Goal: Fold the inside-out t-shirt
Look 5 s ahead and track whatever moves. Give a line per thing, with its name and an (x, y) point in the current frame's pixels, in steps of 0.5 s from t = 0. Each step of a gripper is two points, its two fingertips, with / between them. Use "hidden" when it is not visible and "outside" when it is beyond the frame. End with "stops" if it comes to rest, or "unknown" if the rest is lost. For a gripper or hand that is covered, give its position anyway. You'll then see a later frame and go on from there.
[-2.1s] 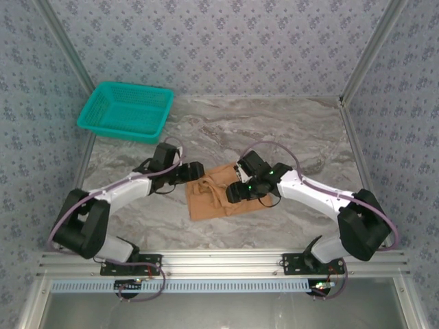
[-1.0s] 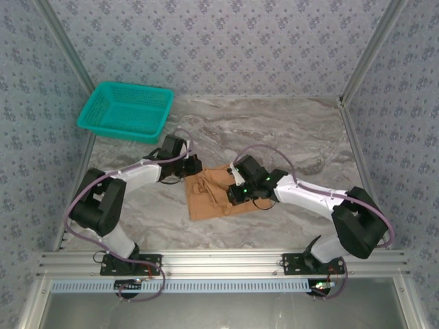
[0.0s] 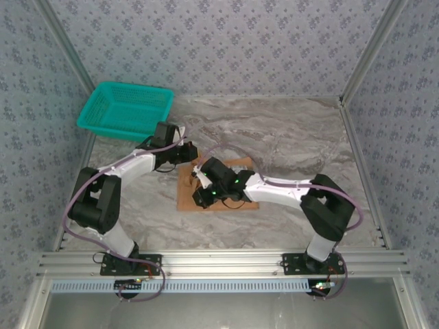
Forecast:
brown t-shirt: (217, 185) (216, 185) (216, 185) (221, 187) (224, 193) (219, 193) (217, 192) (218, 192) (221, 195) stops
robot's left gripper: (196, 154)/(197, 154) (177, 153)/(186, 150) (183, 186)/(192, 184) (190, 197)/(194, 197) (199, 190)/(199, 190) (187, 184)/(187, 184) (172, 177)/(183, 176) (192, 195)/(201, 193) (193, 166)/(204, 164) (181, 168)/(190, 165) (185, 175)/(190, 173)
robot's right gripper: (195, 200)/(197, 199) (183, 200)/(190, 195) (222, 178)/(230, 177) (232, 187)/(238, 187) (237, 200)/(244, 201) (234, 199)/(243, 201) (229, 177)/(239, 177) (247, 187)/(255, 187) (234, 201)/(244, 201) (226, 154)/(235, 154) (222, 154)/(229, 153)

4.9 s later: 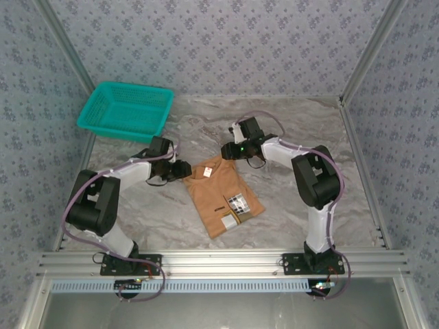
brown t-shirt: (221, 195) (221, 195) (222, 195) (219, 191) (220, 193) (223, 196) (225, 199) (225, 199) (225, 199) (224, 200) (226, 167)
robot's left gripper: (184, 175)/(190, 173) (188, 175)/(189, 174) (187, 168)/(187, 168) (178, 167)/(183, 165) (181, 170)/(191, 167) (189, 173)/(198, 171) (189, 167)/(201, 164) (193, 172)/(205, 170) (195, 173)/(205, 171) (202, 172)/(204, 171) (207, 142)/(207, 142)
robot's right gripper: (223, 154)/(230, 153) (222, 157)/(227, 156) (224, 152)/(225, 152) (223, 147)/(228, 146) (224, 155)/(231, 153) (228, 178)/(234, 177) (239, 166)/(254, 164) (233, 168)/(247, 166) (231, 170)/(240, 169) (229, 172)/(232, 172) (233, 141)/(234, 141)

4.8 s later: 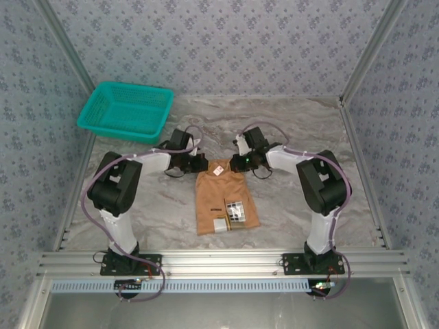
brown t-shirt: (225, 197) (227, 123) (231, 181) (233, 174) (234, 171) (235, 171) (235, 170) (236, 170) (236, 170) (236, 170) (236, 165)
robot's left gripper: (208, 167)/(208, 167) (207, 114)/(207, 114) (211, 175)/(211, 175) (215, 160)/(216, 160) (204, 154)/(214, 154) (214, 158)/(226, 159) (212, 158)/(224, 158) (182, 155)/(196, 153) (200, 174)/(213, 171) (207, 176)/(219, 173) (208, 176)/(219, 173)
robot's right gripper: (231, 167)/(232, 167) (237, 112)/(237, 112) (246, 175)/(246, 175) (248, 162)/(249, 162) (250, 154)/(259, 153) (239, 160)/(248, 159) (243, 158)/(254, 158) (231, 171)/(245, 169) (254, 161)/(272, 164) (251, 168)/(263, 171) (249, 168)/(250, 168)

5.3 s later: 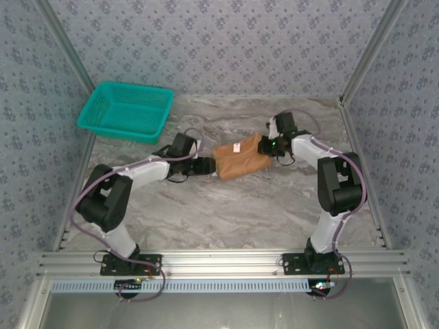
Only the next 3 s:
brown t-shirt: (241, 157) (289, 130) (300, 128) stops
robot's left gripper: (202, 170)/(214, 168) (194, 163)/(207, 162) (193, 165)/(206, 165) (167, 153)/(189, 153) (122, 163)/(146, 158) (123, 159)/(146, 156) (125, 158)/(147, 155)
robot's right gripper: (259, 150)/(260, 150) (305, 125)/(307, 125) (312, 122)/(323, 121) (297, 135)/(318, 136) (296, 169)/(320, 172) (300, 156)/(323, 161) (298, 156)/(321, 160)

